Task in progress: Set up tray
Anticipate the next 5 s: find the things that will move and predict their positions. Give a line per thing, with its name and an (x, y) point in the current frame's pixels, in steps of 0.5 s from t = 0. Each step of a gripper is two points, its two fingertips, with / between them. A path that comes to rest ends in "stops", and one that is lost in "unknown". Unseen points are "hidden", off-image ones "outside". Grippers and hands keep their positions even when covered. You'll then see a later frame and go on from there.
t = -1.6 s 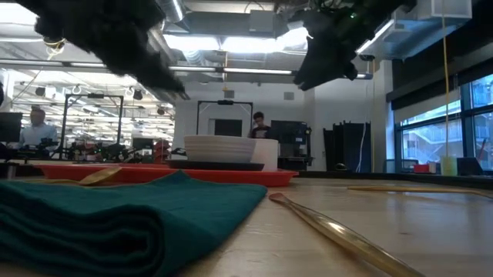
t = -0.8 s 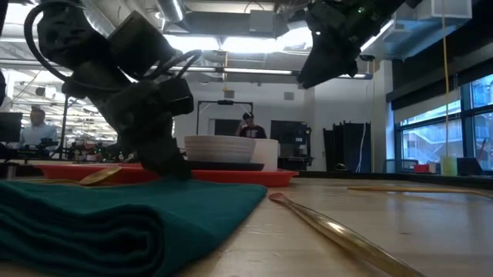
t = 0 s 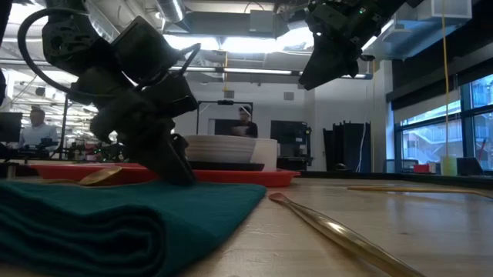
teal cloth napkin: (119, 219) (125, 220) (135, 211) (162, 165) (154, 120) (139, 86) (132, 95) (118, 111) (120, 126) (121, 135) (125, 145)
robot's left gripper: (187, 198)/(178, 197) (177, 203)/(168, 202) (172, 200)/(172, 200) (183, 91)/(183, 91) (166, 4)/(166, 4) (148, 19)/(148, 19) (137, 34)/(137, 34) (123, 49)/(122, 49) (123, 89)/(123, 89) (129, 106)/(129, 106) (135, 121)/(135, 122)

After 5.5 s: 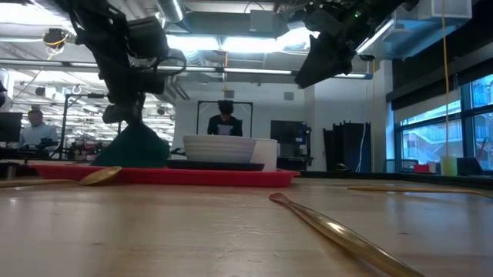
teal cloth napkin: (132, 148) (132, 153) (133, 157) (125, 163) stops
robot's left gripper: (141, 131)/(141, 131) (139, 139)/(139, 139) (143, 145)/(142, 146) (145, 139)/(144, 144) (159, 113)/(161, 117) (133, 117)/(124, 112) (60, 154)/(56, 154) (56, 177)/(58, 180) (75, 170)/(77, 171) (71, 181)/(74, 182) (66, 190)/(66, 192)

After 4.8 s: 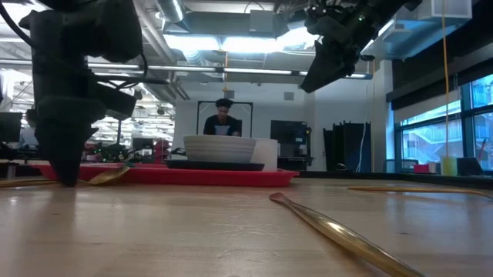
gold spoon: (68, 180) (69, 175) (118, 123) (133, 119) (140, 126) (138, 142) (136, 158) (138, 164) stops
robot's left gripper: (64, 189)/(66, 192) (76, 177)/(76, 178) (143, 111)/(143, 111) (145, 115)/(146, 115) (152, 124)/(153, 124) (147, 135)/(148, 135) (141, 161)/(141, 161) (140, 172)/(141, 172) (131, 172)/(135, 172) (129, 172)/(140, 172) (134, 172)/(144, 171)
robot's right gripper: (302, 89)/(305, 93) (302, 90)/(306, 93) (304, 91)/(308, 94) (306, 93)/(309, 95) (311, 97)/(317, 101) (310, 96)/(316, 101) (315, 100)/(320, 103) (318, 101)/(323, 105) stops

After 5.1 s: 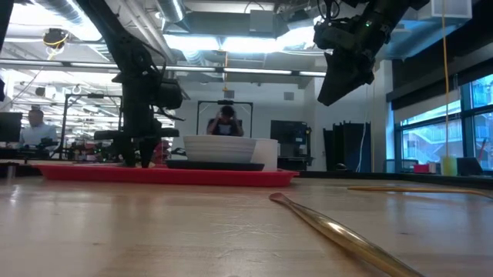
gold fork: (435, 191) (435, 191) (435, 191) (435, 191) (435, 191) (435, 191) (435, 191) (435, 191) (416, 174) (328, 107) (272, 100)
robot's left gripper: (134, 172)/(144, 171) (132, 163)/(142, 164) (160, 90)/(166, 89) (189, 83)/(192, 80) (195, 95)/(195, 89) (195, 96)/(195, 91) (195, 96)/(195, 91) (195, 95)/(195, 90) (195, 95)/(196, 90) (209, 70)/(208, 71) (207, 72)/(205, 80)
robot's right gripper: (319, 102)/(324, 106) (319, 102)/(324, 106) (323, 105)/(328, 108) (396, 121)/(400, 125) (457, 115)/(458, 119) (455, 130)/(454, 130) (480, 182)/(476, 179) (485, 208)/(482, 204) (454, 189)/(453, 189) (346, 119)/(346, 119) (292, 107)/(292, 107)

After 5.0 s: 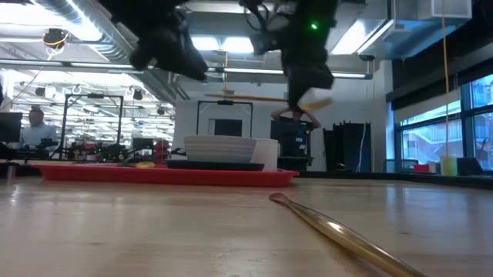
gold fork: (272, 100) (252, 90) (240, 83) (236, 81) (234, 79) (232, 78) (229, 75) (229, 73) stops
robot's left gripper: (207, 72)/(205, 80) (222, 69)/(224, 80) (225, 72)/(225, 79) (224, 74)/(224, 81) (222, 75)/(222, 80) (214, 85)/(214, 90) (219, 85)/(220, 90) (224, 79)/(224, 84) (228, 69)/(228, 73) (230, 67)/(230, 75) (230, 62)/(230, 67)
robot's right gripper: (292, 107)/(292, 107) (265, 98)/(265, 98) (251, 91)/(251, 91) (245, 88)/(245, 88) (243, 84)/(243, 84) (238, 77)/(238, 77) (238, 80)/(238, 80) stops

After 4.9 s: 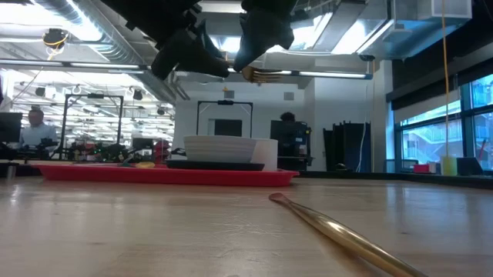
gold fork: (228, 68) (225, 74) (231, 78) (230, 68) (231, 65) (232, 65) (230, 65) (214, 73) (175, 80) (149, 103) (132, 115)
robot's left gripper: (230, 62)/(230, 69) (235, 51)/(236, 55) (225, 52)/(225, 56) (194, 36)/(191, 38) (197, 50)/(196, 55) (197, 52)/(196, 53) (197, 53)/(197, 53) (191, 59)/(190, 59) (147, 72)/(147, 72) (120, 102)/(121, 101) (121, 107)/(122, 106)
robot's right gripper: (236, 82)/(236, 82) (237, 85)/(237, 85) (243, 87)/(243, 87) (247, 80)/(247, 80) (244, 75)/(244, 75) (244, 74)/(244, 74) (246, 75)/(246, 74) (256, 69)/(256, 59) (311, 35)/(317, 32) (320, 98)/(323, 87) (326, 113)/(329, 101)

